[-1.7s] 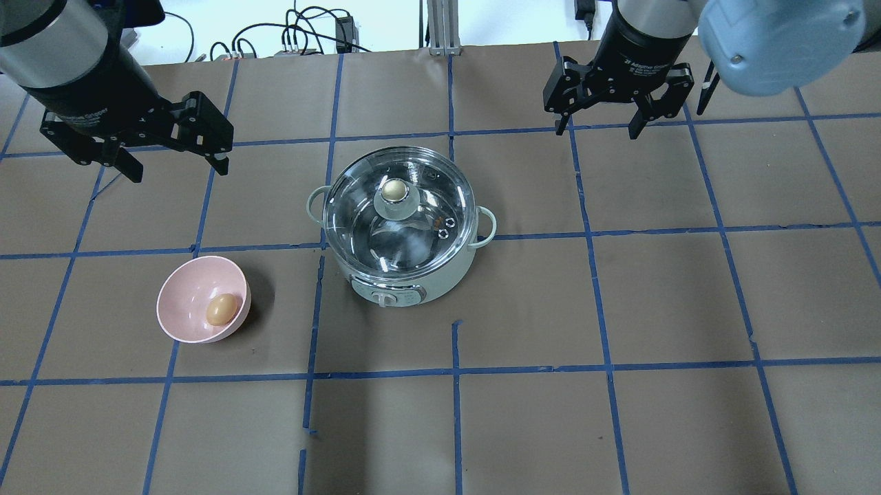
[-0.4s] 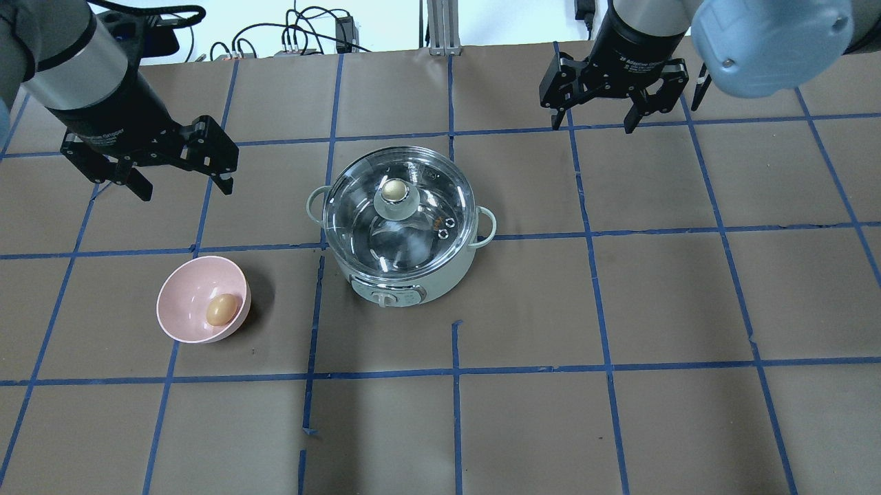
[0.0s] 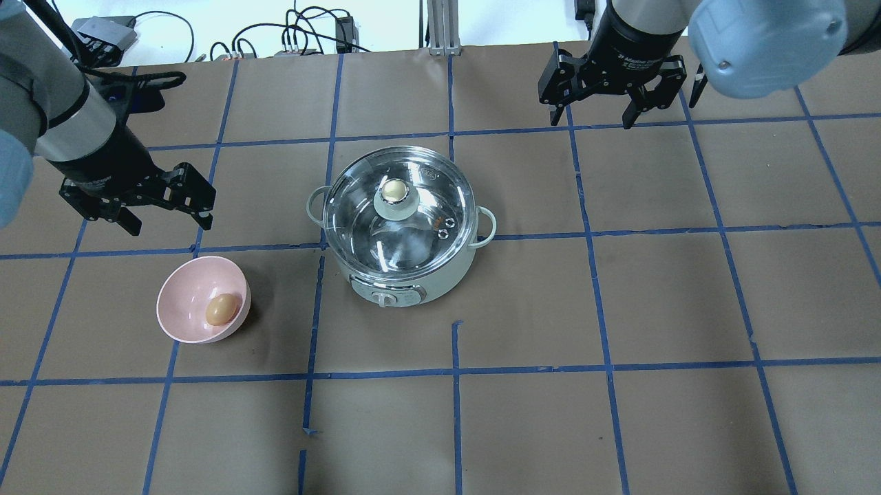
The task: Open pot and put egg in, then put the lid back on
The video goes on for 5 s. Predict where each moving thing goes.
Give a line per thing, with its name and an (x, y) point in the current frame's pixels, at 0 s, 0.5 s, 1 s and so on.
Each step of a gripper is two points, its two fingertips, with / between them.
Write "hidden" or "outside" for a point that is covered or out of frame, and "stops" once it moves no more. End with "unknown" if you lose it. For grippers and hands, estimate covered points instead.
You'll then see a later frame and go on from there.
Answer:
glass pot lid: (399, 210) (399, 210) (399, 210) (399, 210) (399, 210) (399, 210) (399, 210) (401, 207) (441, 183) (517, 141) (586, 109)
robot's left gripper: (142, 230)/(208, 223) (140, 268)/(198, 259) (165, 286)/(217, 278) (171, 291)/(221, 287) (176, 306)/(226, 302) (178, 313)/(228, 309) (183, 320)/(232, 315) (187, 318)/(235, 314) stops
robot's right gripper: (554, 120)/(620, 124) (543, 98)/(607, 103) (497, 91)/(561, 99) (402, 127)/(460, 140) (374, 161)/(427, 172) (371, 177)/(425, 187) (376, 186)/(426, 196) (384, 190)/(417, 196) (390, 160)/(421, 167) (475, 94)/(508, 105) (583, 75)/(618, 81)

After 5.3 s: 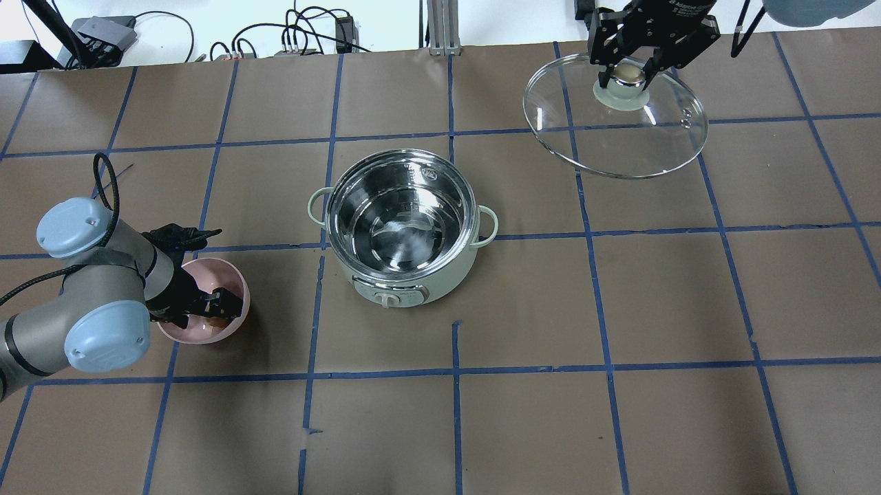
brown egg: (219, 312) (219, 312) (220, 311) (213, 309) (212, 304) (212, 300) (210, 281) (208, 261) (209, 249) (249, 213) (317, 182)
robot's left gripper: (190, 324)/(238, 321) (190, 324)/(238, 320) (188, 315)/(236, 311) (189, 311)/(236, 308) (203, 312)/(228, 310) (203, 311)/(228, 309) (193, 291)/(218, 289) (197, 269)/(223, 267) (200, 255)/(227, 254) (233, 223)/(261, 221) (307, 187)/(335, 182)

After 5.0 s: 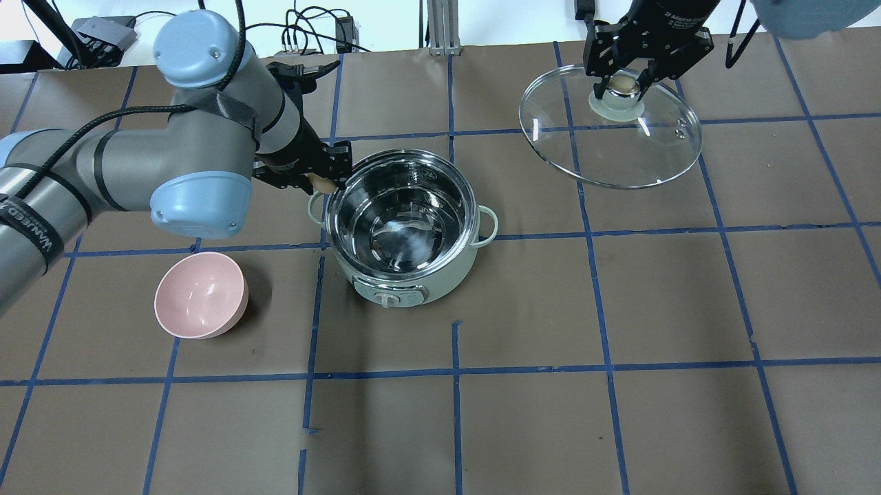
glass pot lid: (611, 125) (611, 125) (611, 125) (611, 124) (611, 123) (586, 125) (517, 134) (449, 154) (422, 180) (397, 204) (398, 206)
brown egg: (322, 180) (346, 199) (354, 213) (359, 227) (363, 237) stops
robot's left gripper: (311, 189)/(338, 184) (339, 208)/(366, 204) (317, 193)/(368, 186) (229, 172)/(289, 163) (174, 172)/(239, 163) (168, 170)/(234, 161) (167, 169)/(233, 160) (168, 169)/(234, 160) (164, 169)/(230, 160) (142, 163)/(211, 152) (129, 151)/(201, 141)
robot's right gripper: (596, 93)/(631, 95) (596, 93)/(631, 95) (596, 93)/(631, 95) (596, 93)/(631, 95) (596, 91)/(630, 93) (576, 92)/(611, 95) (501, 99)/(536, 102) (414, 132)/(446, 133) (369, 162)/(399, 162) (376, 179)/(407, 177) (380, 182)/(411, 179)

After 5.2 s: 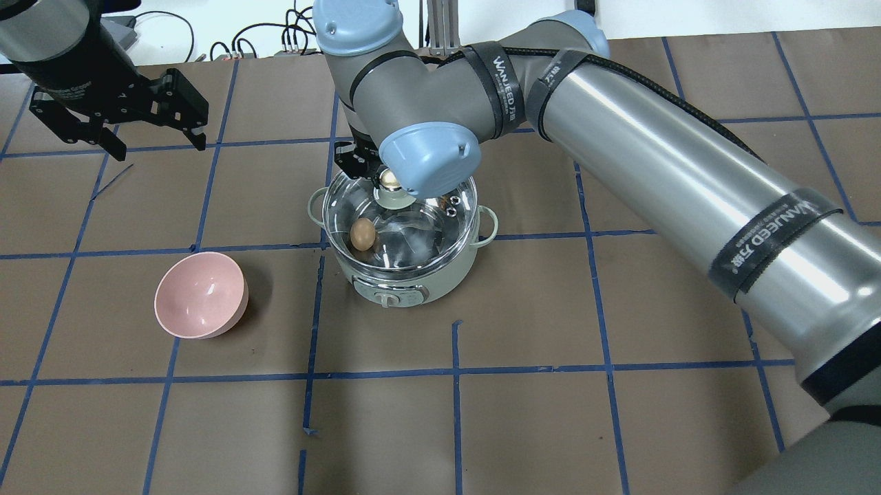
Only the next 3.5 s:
robot's left gripper: (127, 155)/(200, 144) (134, 162)/(207, 153) (134, 163)/(206, 157) (134, 164)/(206, 158) (135, 164)/(207, 158) (139, 164)/(210, 157) (172, 160)/(244, 158) (169, 156)/(243, 155)
robot's right gripper: (379, 183)/(410, 181) (379, 185)/(410, 183) (378, 185)/(409, 183) (369, 184)/(418, 181) (378, 157)/(437, 156) (508, 89)/(575, 96) (606, 104)/(676, 107) (606, 103)/(675, 105)

